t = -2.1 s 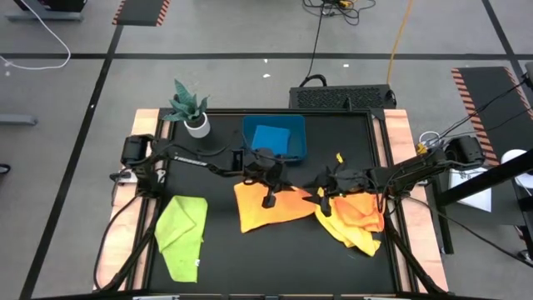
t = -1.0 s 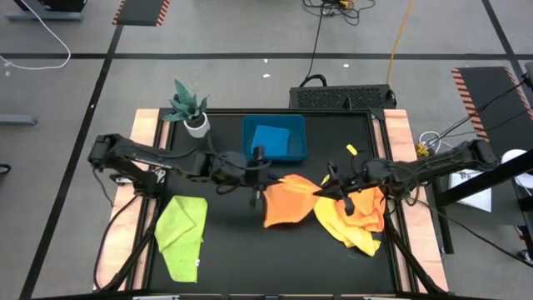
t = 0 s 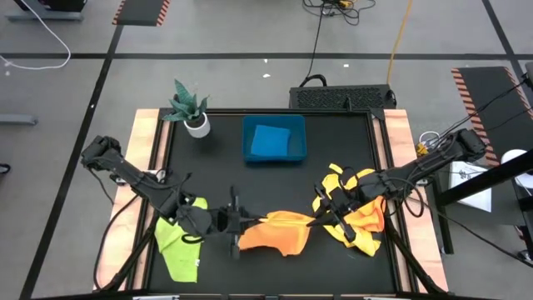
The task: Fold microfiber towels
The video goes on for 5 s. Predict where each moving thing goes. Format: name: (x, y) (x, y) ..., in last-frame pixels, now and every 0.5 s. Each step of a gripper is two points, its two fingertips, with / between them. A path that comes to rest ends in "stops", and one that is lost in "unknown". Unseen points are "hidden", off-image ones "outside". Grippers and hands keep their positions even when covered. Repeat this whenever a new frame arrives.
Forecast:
orange microfiber towel: (278, 232) (279, 214) (286, 167) (277, 195) (270, 226) (266, 242) (263, 248) (263, 248) (272, 232) stops
left gripper: (265, 222)/(266, 218) (264, 197)/(264, 195) (272, 151)/(270, 148) (262, 201)/(261, 198) (252, 244)/(253, 242) (248, 267)/(250, 263) (251, 259)/(254, 255) (257, 236)/(259, 232) (266, 218)/(267, 215) (268, 219)/(269, 217) (258, 213)/(258, 210)
right gripper: (306, 226)/(307, 223) (302, 204)/(303, 203) (304, 160)/(305, 157) (299, 204)/(300, 201) (298, 242)/(298, 239) (293, 236)/(291, 230) (283, 223)/(283, 214) (276, 219)/(277, 208) (279, 211)/(280, 200) (287, 201)/(287, 188) (288, 199)/(287, 189)

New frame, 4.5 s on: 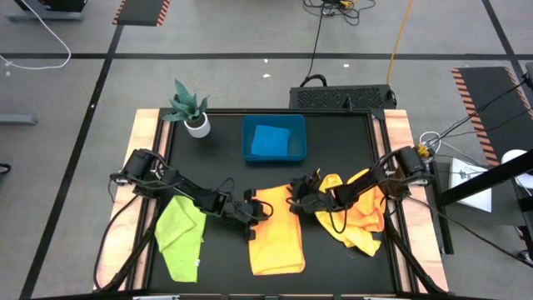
left gripper: (268, 219)/(269, 217) (258, 213)/(258, 210) (248, 208)/(249, 204) (242, 213)/(243, 202) (235, 218)/(239, 206) (235, 212)/(244, 202) (240, 210)/(251, 200) (242, 209)/(252, 201) (244, 206)/(250, 200) (246, 201)/(249, 199) (250, 194)/(250, 191)
right gripper: (287, 201)/(287, 188) (288, 199)/(287, 189) (287, 197)/(287, 189) (285, 198)/(288, 186) (292, 198)/(292, 187) (292, 196)/(293, 186) (286, 196)/(291, 187) (285, 195)/(290, 187) (287, 194)/(290, 188) (287, 192)/(289, 189) (284, 189)/(285, 186)

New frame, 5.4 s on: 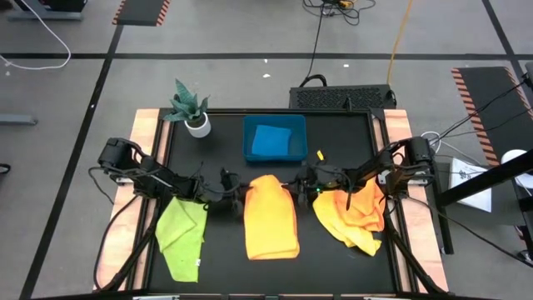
orange microfiber towel: (271, 219) (270, 214) (270, 221) (271, 228) (271, 234) (270, 241) (270, 243) stops
left gripper: (251, 187)/(251, 185) (251, 187)/(250, 185) (249, 203)/(248, 201) (250, 222)/(251, 219) (248, 236)/(249, 233) (248, 248)/(250, 242) (253, 246)/(255, 236) (259, 244)/(260, 230) (253, 233)/(255, 221) (241, 238)/(250, 231) (235, 241)/(243, 234)
right gripper: (281, 187)/(282, 184) (282, 185)/(283, 182) (288, 204)/(288, 202) (292, 227)/(293, 224) (293, 239)/(293, 236) (293, 242)/(293, 237) (289, 233)/(288, 224) (285, 224)/(283, 211) (281, 223)/(279, 210) (279, 230)/(277, 216) (281, 233)/(280, 218)

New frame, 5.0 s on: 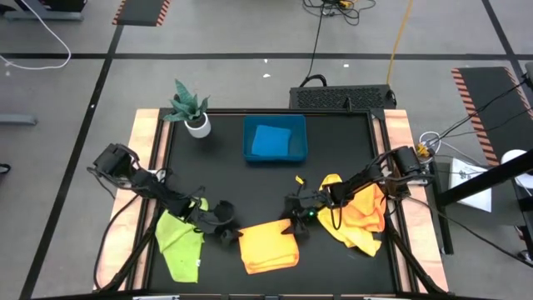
orange microfiber towel: (269, 246) (272, 248) (273, 239) (270, 199) (271, 175) (273, 155) (273, 143) (276, 140) stops
left gripper: (235, 241)/(243, 234) (242, 243)/(249, 239) (248, 224)/(252, 222) (252, 185)/(254, 182) (252, 161)/(252, 158) (250, 141)/(250, 139) (251, 135)/(252, 128) (255, 143)/(257, 129) (257, 143)/(257, 129) (262, 157)/(258, 149) (264, 185)/(263, 180)
right gripper: (281, 233)/(280, 218) (286, 233)/(286, 221) (286, 220)/(289, 217) (287, 193)/(289, 190) (291, 169)/(293, 166) (296, 145)/(297, 143) (297, 138)/(297, 130) (299, 146)/(295, 131) (300, 145)/(296, 131) (299, 159)/(300, 147) (307, 191)/(305, 175)

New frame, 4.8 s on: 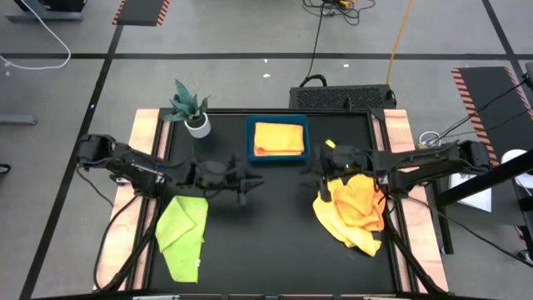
yellow microfiber towel: (342, 216) (342, 216) (341, 215) (337, 214) (317, 208) (303, 194) (303, 195) (299, 190) stops
left gripper: (264, 182)/(262, 176) (265, 190)/(264, 185) (268, 189)/(267, 185) (270, 189)/(270, 185) (272, 194)/(272, 190) (270, 199)/(273, 192) (273, 197)/(272, 186) (269, 198)/(265, 185) (270, 196)/(266, 183) stops
right gripper: (301, 184)/(301, 172) (317, 201)/(312, 181) (311, 200)/(309, 191) (306, 200)/(307, 198) (308, 193)/(309, 190) (308, 186)/(308, 182) (305, 183)/(306, 181) (304, 177)/(306, 174) (300, 172)/(302, 169) (298, 170)/(300, 168) (300, 177)/(301, 174)

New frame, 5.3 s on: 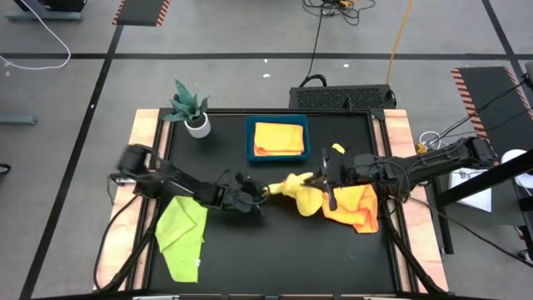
yellow microfiber towel: (298, 191) (287, 195) (275, 200) (273, 201) (273, 202) (277, 219) (279, 224) (280, 225) (280, 226) (279, 227) (276, 229)
left gripper: (268, 192)/(267, 188) (256, 191)/(255, 187) (244, 190)/(243, 186) (246, 203)/(245, 197) (247, 221)/(246, 211) (246, 233)/(245, 228) (245, 236)/(244, 232) (245, 237)/(244, 233) (245, 237)/(244, 233) (240, 230)/(239, 227) (232, 220)/(231, 216)
right gripper: (301, 185)/(302, 181) (307, 180)/(309, 175) (314, 176)/(315, 169) (306, 176)/(307, 173) (295, 203)/(295, 195) (298, 235)/(295, 225) (295, 218)/(295, 208) (291, 194)/(293, 183) (292, 196)/(293, 185) (297, 202)/(298, 194) (303, 206)/(304, 202)

